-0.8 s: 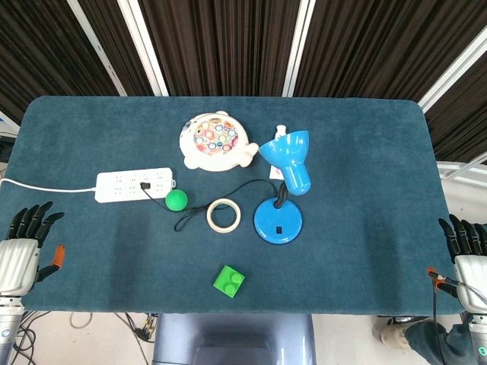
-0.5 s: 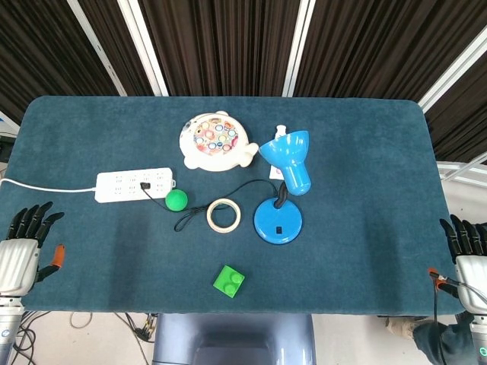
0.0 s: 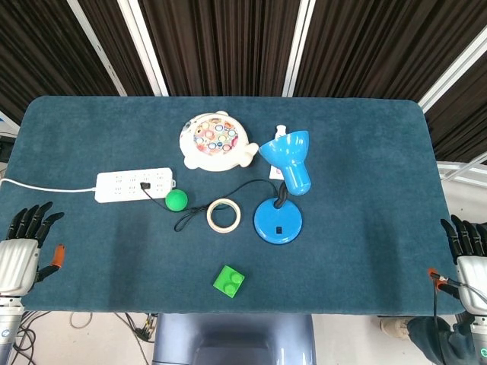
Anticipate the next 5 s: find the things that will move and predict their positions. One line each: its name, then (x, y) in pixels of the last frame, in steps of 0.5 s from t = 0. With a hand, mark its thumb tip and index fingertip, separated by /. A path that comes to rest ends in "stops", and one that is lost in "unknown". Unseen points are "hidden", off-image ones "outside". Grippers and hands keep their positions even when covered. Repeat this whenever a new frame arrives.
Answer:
left robot hand: (61, 246)/(63, 214) (59, 246)/(61, 214) (59, 246)/(61, 214) (59, 246)/(60, 214) (58, 247)/(58, 215) (56, 250)/(57, 218) (55, 252)/(56, 220) (54, 252)/(55, 220) (53, 252)/(54, 221) (58, 246)/(58, 214) (60, 245)/(61, 212)
right robot hand: (431, 270)/(442, 221) (414, 275)/(418, 229) (367, 268)/(356, 230) (323, 262)/(313, 228) (299, 260)/(286, 228) (292, 261)/(279, 229) (290, 263)/(279, 230) (292, 266)/(279, 231) (295, 267)/(279, 232) (320, 256)/(312, 221) (393, 278)/(389, 232)

